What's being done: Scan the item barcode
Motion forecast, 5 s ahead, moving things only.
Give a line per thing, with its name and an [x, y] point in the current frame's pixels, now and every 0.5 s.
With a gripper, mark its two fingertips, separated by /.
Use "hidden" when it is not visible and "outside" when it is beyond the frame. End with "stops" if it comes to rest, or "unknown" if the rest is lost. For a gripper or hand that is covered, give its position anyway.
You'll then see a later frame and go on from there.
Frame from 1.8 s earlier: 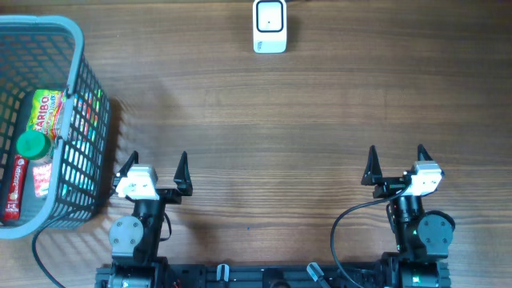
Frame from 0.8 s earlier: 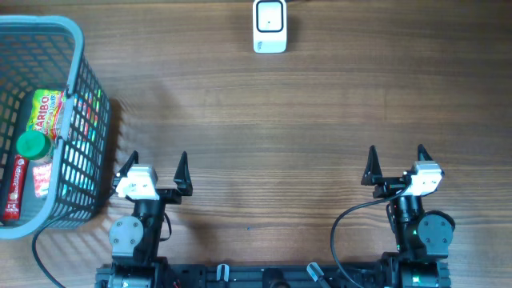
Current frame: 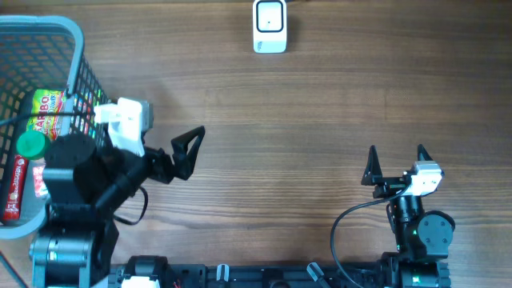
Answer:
green-lidded jar: [34, 147] [34, 147] [34, 147] [34, 147] hidden [292, 150] [287, 141] [283, 133] stops
robot's left gripper: [155, 117]/[199, 130] [26, 111]/[56, 70] [28, 163]/[40, 125] [38, 160]/[46, 139] [59, 38]/[77, 16] [287, 138]/[305, 153] [264, 75]/[294, 110] outside/[5, 100] [41, 195]/[48, 158] [51, 196]/[54, 171] [56, 97]/[62, 73]

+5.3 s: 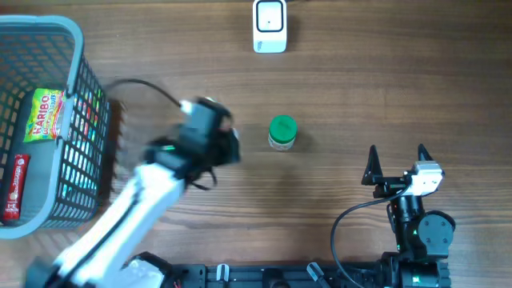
small pink and white pack: [230, 136] hidden hidden [252, 162] stops
green Haribo candy bag: [62, 117] [62, 117] [62, 117] [63, 117] [69, 122] [69, 124] [69, 124] [48, 122] [177, 103] [207, 114] [208, 130]
robot's left gripper: [212, 146]/[234, 142] [225, 155]/[262, 158] outside/[8, 54] [21, 138]/[34, 99] [66, 138]/[73, 124] outside [64, 143]/[78, 110] [43, 119]/[43, 119] [166, 66]/[166, 66] [200, 135]/[220, 131] outside/[23, 34]

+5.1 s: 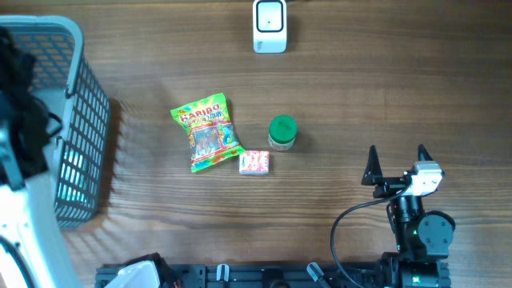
grey plastic basket: [46, 126] [46, 126] [46, 126] [47, 129] [47, 132] [47, 132] [48, 138] [48, 142] stops
teal wipes packet: hidden hidden hidden hidden hidden hidden [13, 117] [80, 66] [270, 76] [325, 111] [328, 122]
red Nescafe stick sachet: hidden [16, 187] [16, 187] [16, 190] [15, 191] [15, 191] [15, 196] stops
robot's left gripper: outside [41, 160]/[53, 123] [66, 177]/[76, 146] [66, 182]/[66, 182] [46, 186]/[60, 149] [57, 202]/[73, 171] [55, 185]/[55, 185] [10, 38]/[10, 38] [299, 46]/[299, 46] [318, 105]/[349, 109] [155, 45]/[209, 25]

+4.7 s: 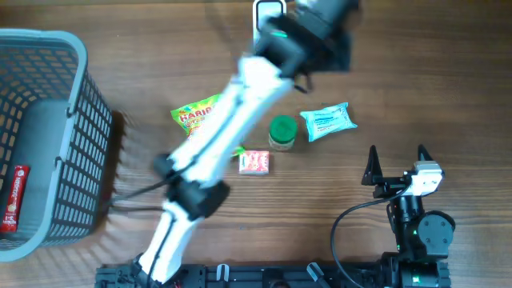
red Nescafe stick sachet: [15, 198] [15, 198] hidden [15, 198] [14, 197] [10, 190] [38, 156] [59, 144] [58, 145] hidden hidden
robot's left gripper: [301, 61]/[345, 62] [22, 62]/[61, 13] [31, 186]/[37, 147] outside [2, 183]/[2, 183] [10, 173]/[10, 173] [57, 133]/[57, 132] [65, 138]/[75, 119] [34, 165]/[50, 129] [62, 148]/[62, 148] [43, 136]/[43, 136]

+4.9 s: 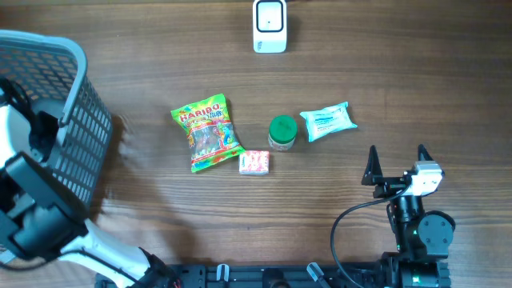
red Nescafe stick sachet: hidden hidden [48, 147] [38, 146] [47, 114] [211, 155] [222, 198] stops
robot's left gripper: [57, 146]/[57, 146] [21, 166]/[32, 123] [41, 177]/[49, 142] [44, 160]/[44, 160] outside [204, 131]/[205, 131] [208, 150]/[209, 150] [214, 166]/[214, 166] [232, 179]/[232, 179] [236, 178]/[236, 178] [205, 204]/[226, 176]

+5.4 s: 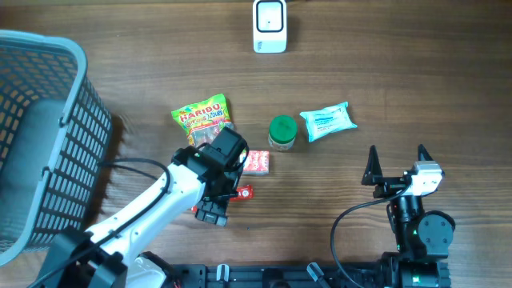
green-lidded jar: [282, 133] [282, 133] [286, 130] [294, 121] stops
small pink and white pack: [254, 162] [254, 162] [272, 151] hidden hidden [282, 149] stops
red Nescafe stick sachet: [222, 198] [226, 188] [264, 166] [300, 176] stops
robot's left gripper: [221, 216]/[234, 179] [232, 187]/[232, 187] [274, 166]/[274, 166] [295, 175]/[304, 172] [178, 32]/[224, 10] outside outside outside outside outside outside/[8, 254]
robot's right gripper: [373, 147]/[418, 145] [373, 147]/[418, 145] [373, 147]/[418, 145] [373, 147]/[418, 145] [373, 147]/[418, 145] [373, 147]/[418, 145] [367, 147]/[399, 147] [350, 162]/[369, 161] [381, 135]/[417, 154] [367, 137]/[403, 158] [323, 128]/[364, 148]

